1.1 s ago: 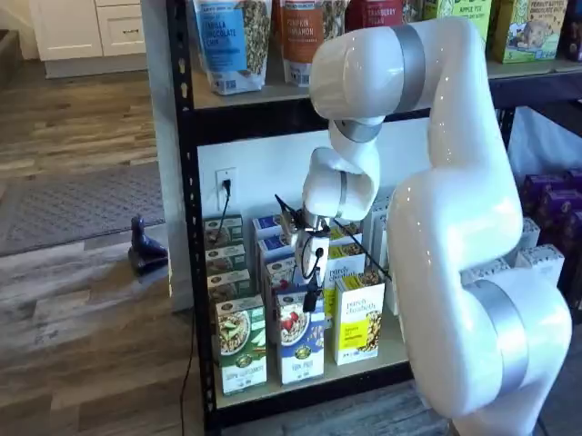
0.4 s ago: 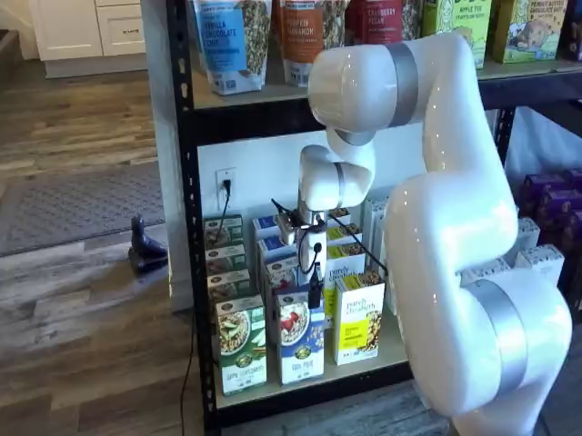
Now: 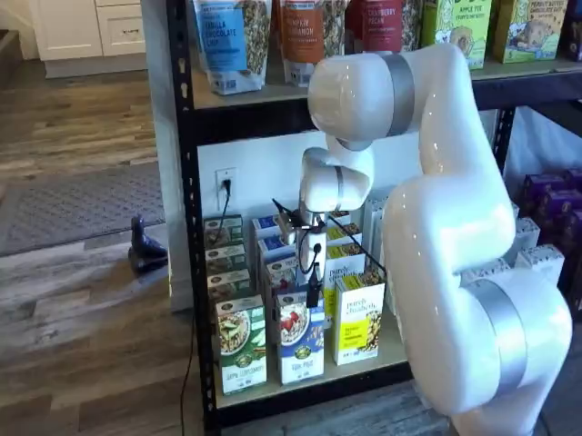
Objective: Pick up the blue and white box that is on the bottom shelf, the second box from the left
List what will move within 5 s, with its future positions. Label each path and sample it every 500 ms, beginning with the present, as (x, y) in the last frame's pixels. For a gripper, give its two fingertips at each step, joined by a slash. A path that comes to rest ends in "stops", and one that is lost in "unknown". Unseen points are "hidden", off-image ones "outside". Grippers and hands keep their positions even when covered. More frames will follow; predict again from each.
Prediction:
robot gripper: (312, 307)/(306, 287) (308, 311)/(303, 291) (306, 315)/(301, 295) (306, 322)/(301, 303) (306, 324)/(302, 308) stops

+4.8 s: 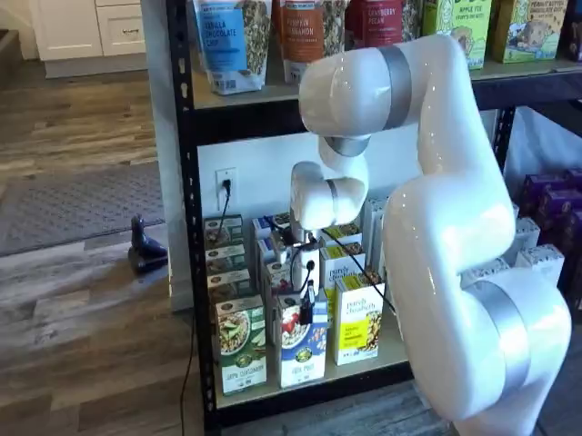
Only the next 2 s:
robot gripper: (306, 323)/(302, 310) (308, 328)/(304, 314) (310, 331)/(306, 316) (315, 326)/(311, 312) (317, 323)/(314, 310)

